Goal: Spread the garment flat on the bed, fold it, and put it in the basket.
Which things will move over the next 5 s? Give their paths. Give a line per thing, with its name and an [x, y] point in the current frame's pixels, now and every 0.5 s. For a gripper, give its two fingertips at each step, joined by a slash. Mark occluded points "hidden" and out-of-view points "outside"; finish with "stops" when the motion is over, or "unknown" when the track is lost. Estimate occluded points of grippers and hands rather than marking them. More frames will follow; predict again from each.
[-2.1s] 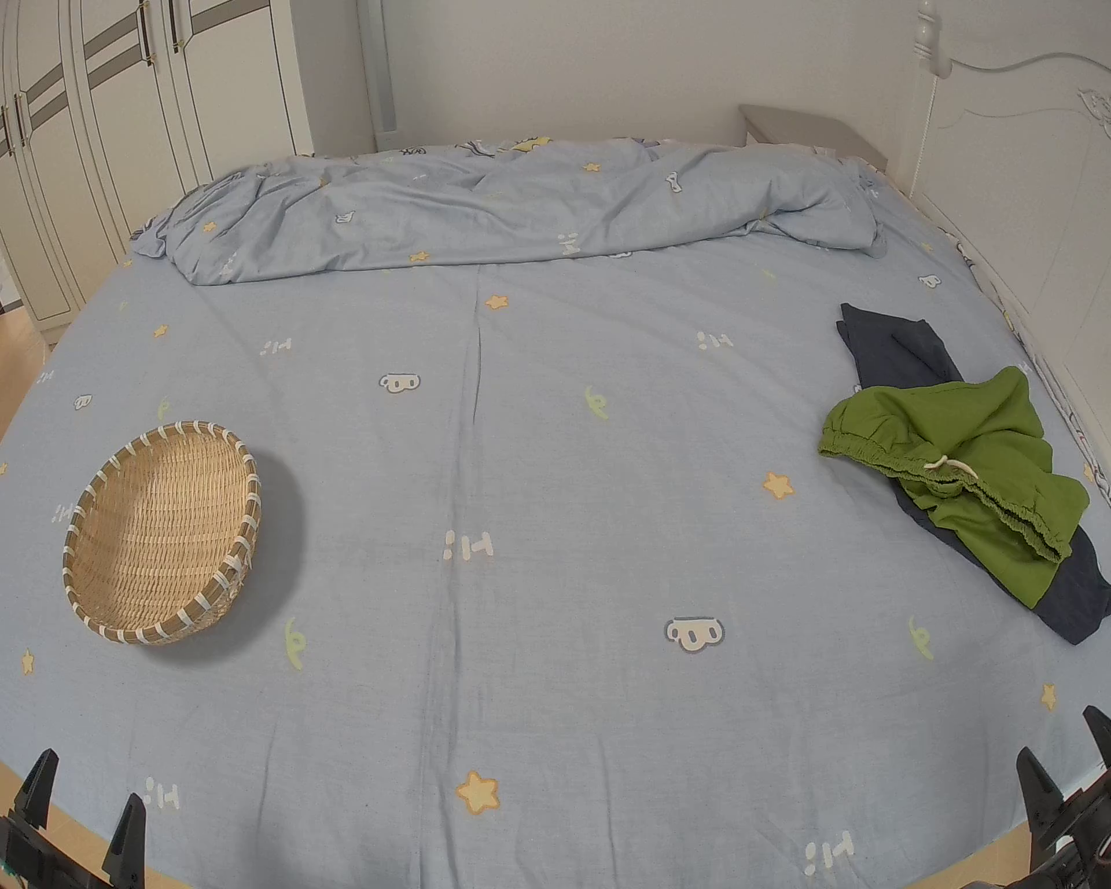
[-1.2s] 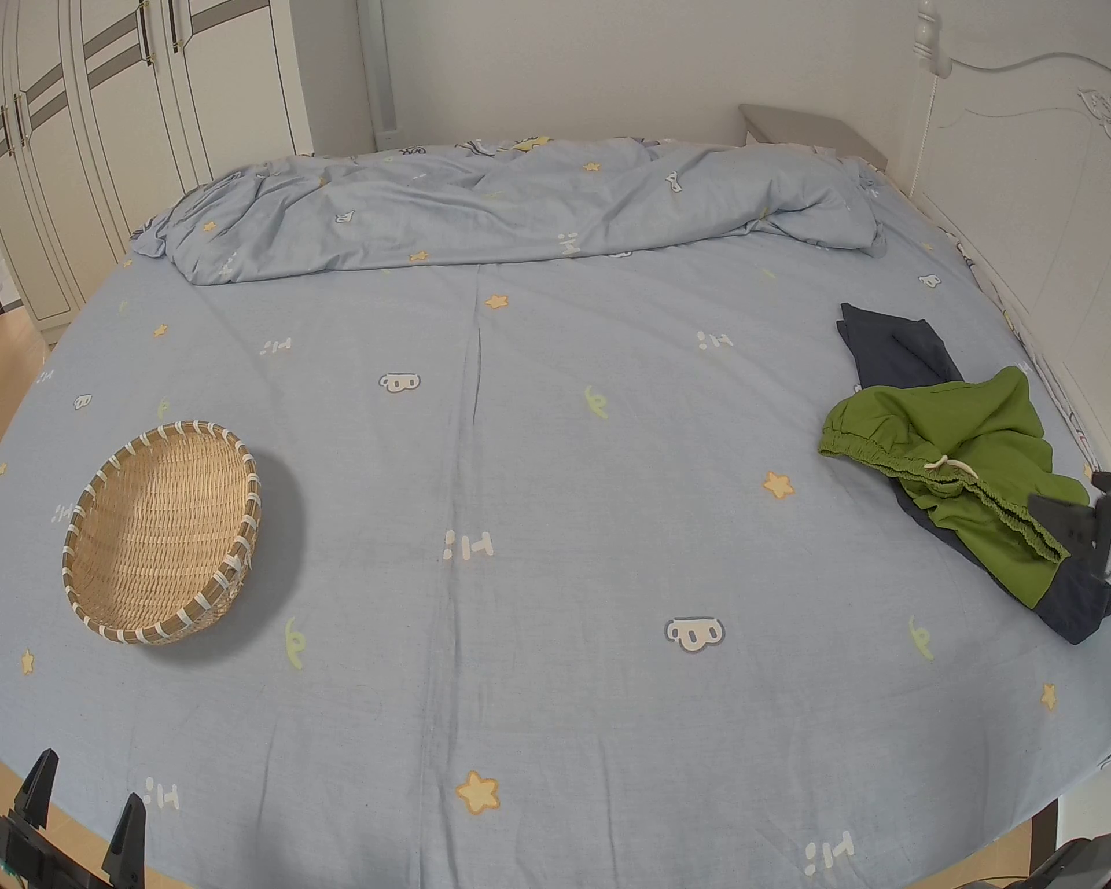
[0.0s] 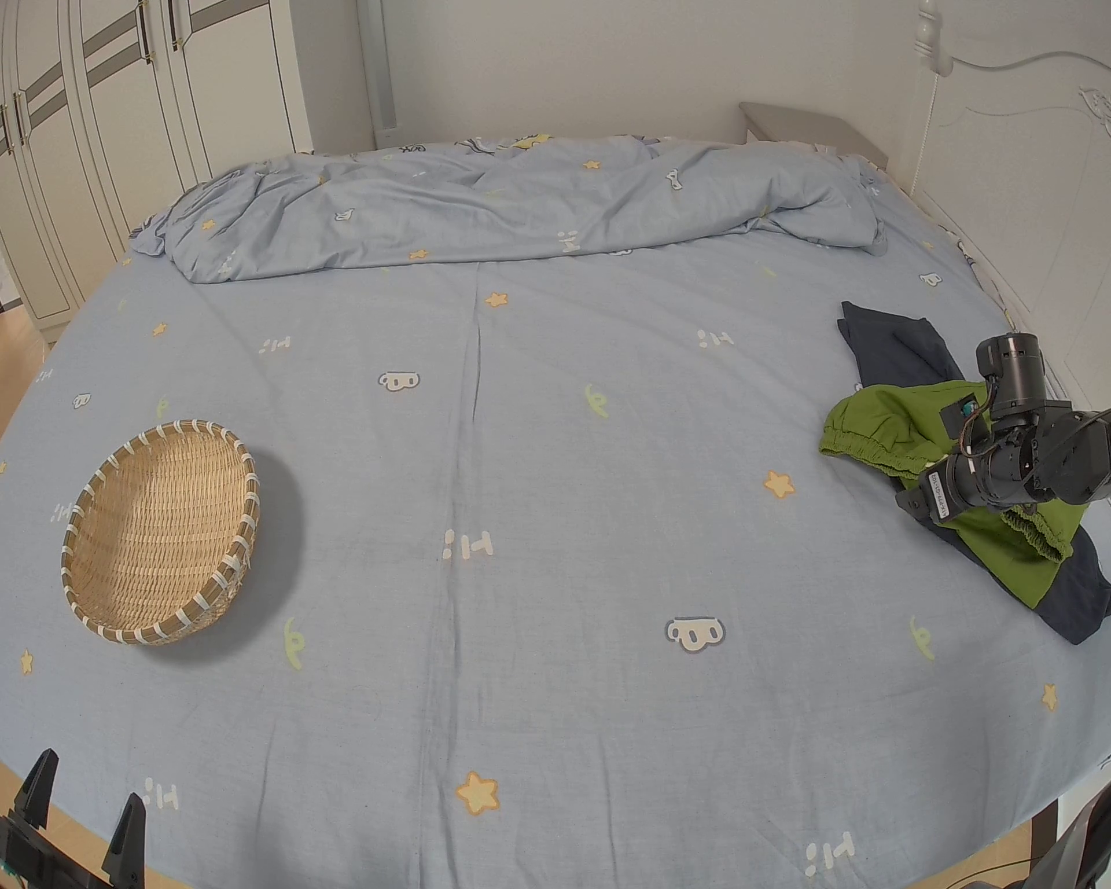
green drawstring shorts: [969, 465] [969, 466] [969, 467] [963, 483] [928, 502] [774, 527] [666, 554] [627, 584] [595, 608] stops
robot's left gripper: [53, 747]/[132, 790] [53, 747]/[132, 790] [53, 747]/[132, 790] [53, 747]/[132, 790] [53, 747]/[132, 790] [52, 747]/[132, 790] [53, 747]/[132, 790] [53, 747]/[132, 790] [52, 746]/[131, 789] [24, 693]/[63, 748] [210, 680]/[268, 693]
robot's right gripper: [902, 497]/[966, 460] [905, 495]/[969, 461] [927, 476]/[937, 470] [934, 450]/[941, 448] [844, 416]/[853, 417] [670, 458]/[682, 457] [496, 345]/[511, 352] [377, 504]/[507, 510] [486, 552]/[609, 550] [660, 494]/[764, 511] [785, 490]/[857, 521]

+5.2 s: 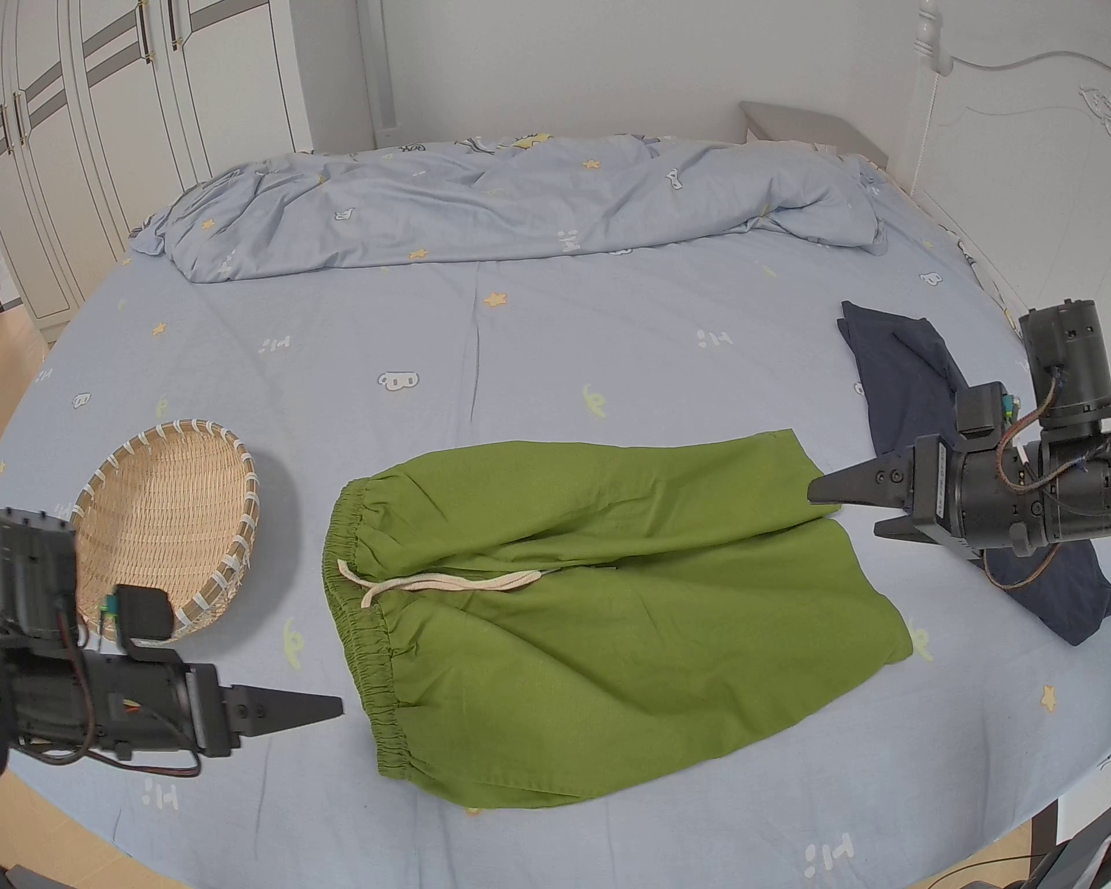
robot's left gripper: [272, 690]/[335, 697] [349, 683]/[411, 674] [368, 666]/[429, 653] [394, 694]/[458, 678] [387, 729]/[443, 719] [386, 750]/[444, 747] [412, 759]/[422, 758] [380, 749]/[386, 748] [344, 716]/[350, 714] [335, 708]/[340, 706] [327, 701]/[332, 699]
robot's right gripper: [813, 493]/[878, 527] [861, 509]/[914, 541] [864, 511]/[916, 542] [864, 515]/[917, 544] [866, 514]/[919, 542] [872, 510]/[923, 538] [872, 514]/[924, 542] [885, 567]/[937, 597] [890, 632]/[926, 659] [876, 647]/[911, 671] [866, 640]/[898, 663]

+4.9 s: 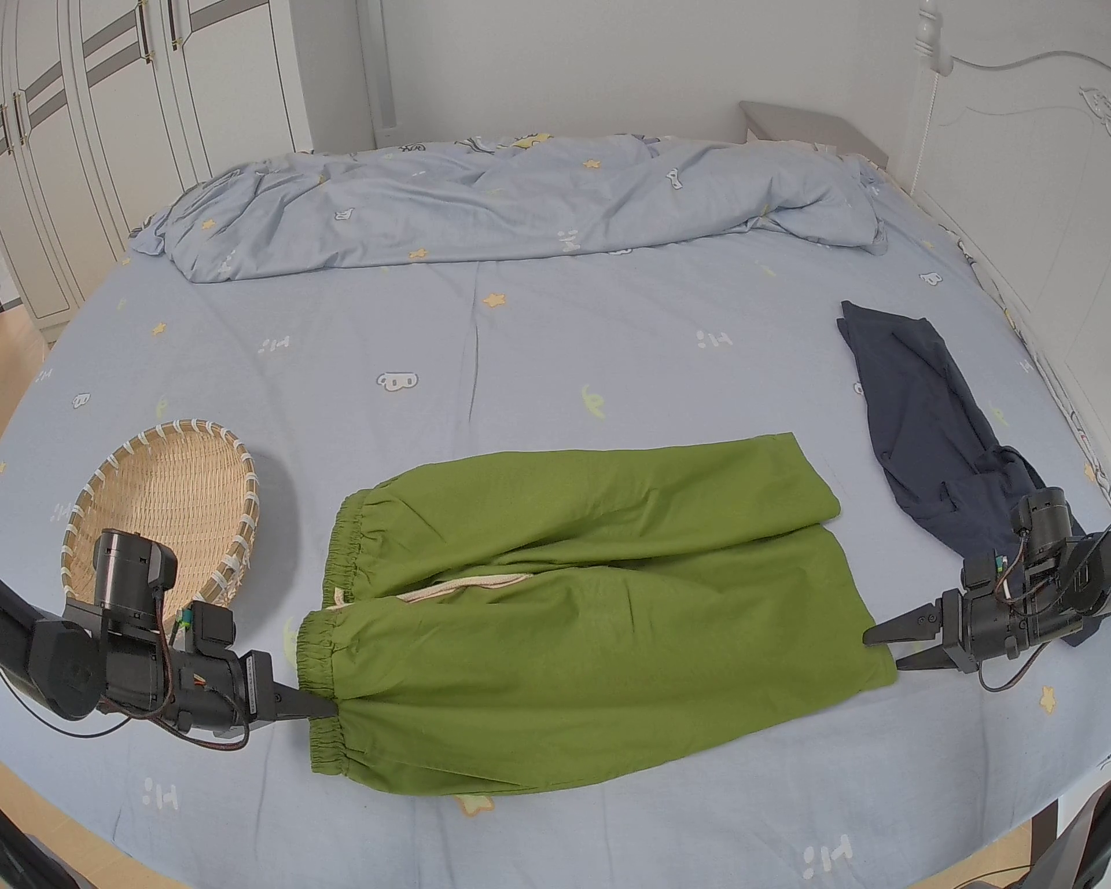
green drawstring shorts: [581, 616] [581, 616] [590, 623] [592, 671] [594, 702] stops
robot's left gripper: [327, 701]/[333, 699] [327, 701]/[332, 699] [323, 705]/[328, 703] [293, 765]/[299, 765] [300, 823]/[306, 824] [290, 814]/[331, 821] [260, 748]/[319, 752] [265, 553]/[323, 532] [319, 525]/[377, 496] [339, 550]/[395, 522] [370, 542]/[379, 538]
robot's right gripper: [867, 639]/[899, 663] [870, 656]/[874, 659] [887, 658]/[888, 660] [910, 748]/[913, 748] [898, 810]/[901, 810] [884, 814]/[913, 814] [897, 732]/[938, 737] [912, 512]/[952, 524] [856, 481]/[898, 493] [838, 504]/[881, 513] [838, 504]/[882, 514]

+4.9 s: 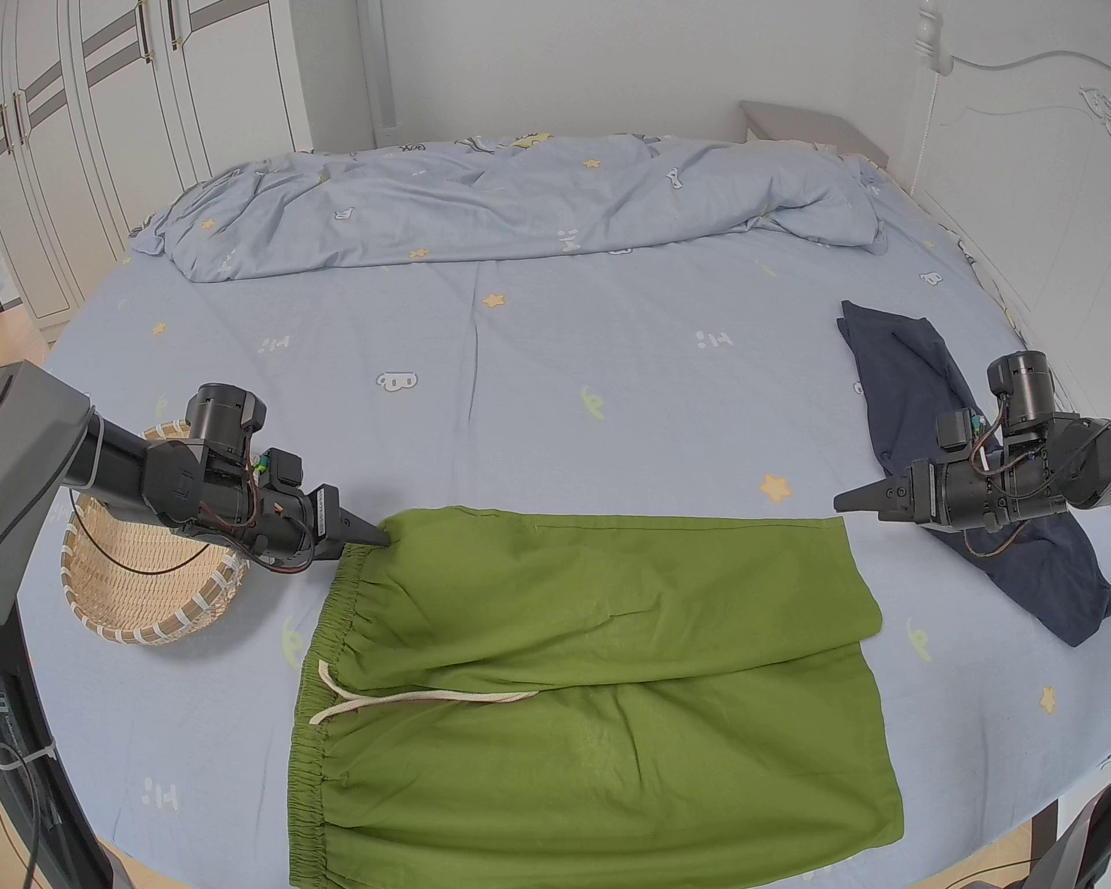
green drawstring shorts: [594, 708] [590, 705] [588, 700] [588, 699] [588, 699] [588, 698] [589, 681] [590, 664] [590, 648] [594, 644] [593, 639]
robot's left gripper: [361, 545]/[388, 533] [359, 524]/[366, 520] [351, 508]/[358, 505] [352, 509]/[359, 505] [350, 507]/[357, 504] [349, 508]/[356, 505] [337, 495]/[344, 491] [312, 471]/[319, 468] [308, 466]/[315, 463] [305, 462]/[312, 459] [309, 452]/[316, 449]
robot's right gripper: [838, 504]/[881, 514] [839, 476]/[882, 486] [812, 498]/[855, 508] [794, 514]/[837, 521] [805, 526]/[826, 529] [819, 526]/[822, 526] [845, 483]/[848, 484] [874, 455]/[877, 456] [919, 436]/[921, 436] [918, 425]/[921, 426] [869, 375]/[872, 376]

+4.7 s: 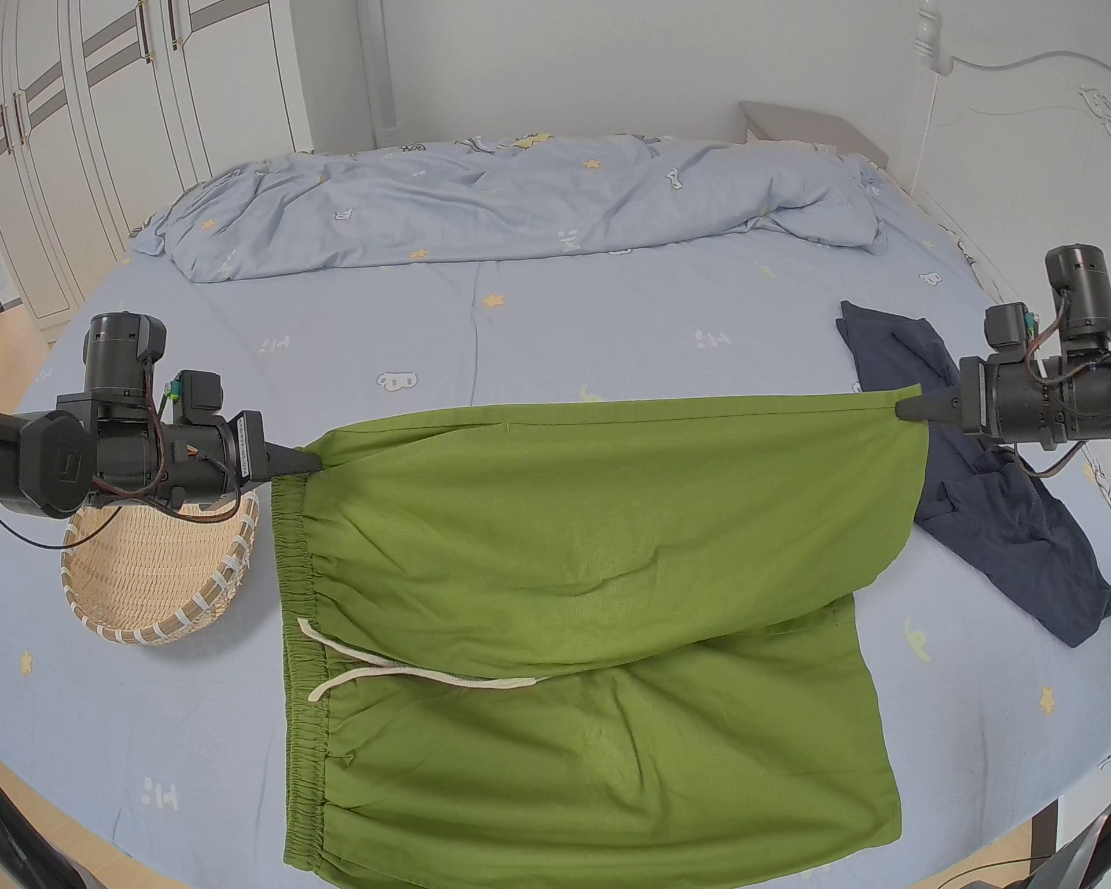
robot's left gripper: [306, 458]/[313, 455] [310, 450]/[317, 447] [308, 445]/[315, 442] [303, 446]/[310, 443] [302, 451]/[309, 447] [295, 458]/[350, 432] [290, 469]/[348, 444] [269, 670]/[329, 652] [287, 777]/[346, 770] [298, 798]/[358, 794] [315, 800]/[322, 800]
robot's right gripper: [903, 409]/[907, 410] [842, 364]/[845, 365] [800, 360]/[804, 360] [783, 357]/[787, 357] [775, 356]/[780, 357] [736, 361]/[796, 365] [765, 378]/[825, 394] [805, 518]/[862, 540] [818, 549]/[874, 571] [821, 544]/[877, 567] [849, 598]/[903, 621]

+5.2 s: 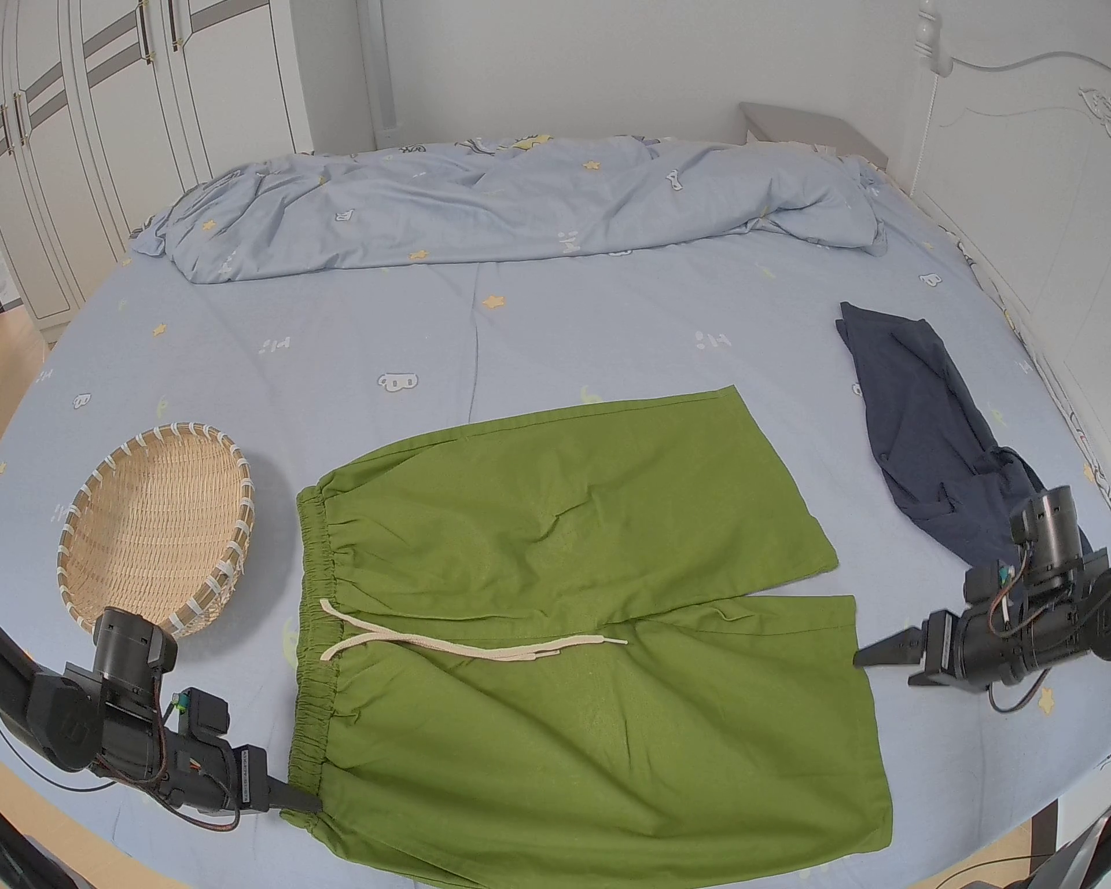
green drawstring shorts: [581, 646] [580, 646] [580, 646] [580, 646] [578, 649] [577, 644] [582, 596] [589, 539] [587, 513] [580, 509] [572, 505]
robot's left gripper: [312, 796]/[318, 796] [310, 789]/[316, 789] [311, 789]/[317, 788] [311, 789]/[317, 788] [305, 787]/[311, 786] [292, 787]/[298, 785] [269, 680]/[275, 676] [275, 536]/[280, 529] [272, 517]/[277, 511] [271, 515]/[276, 508] [267, 501]/[272, 495]
robot's right gripper: [857, 657]/[911, 675] [844, 807]/[892, 814] [839, 837]/[884, 839] [842, 821]/[876, 832] [862, 836]/[865, 836] [872, 822]/[874, 822] [896, 616]/[898, 618] [867, 392]/[870, 395] [808, 372]/[811, 375] [794, 371]/[798, 373] [787, 359]/[791, 361]

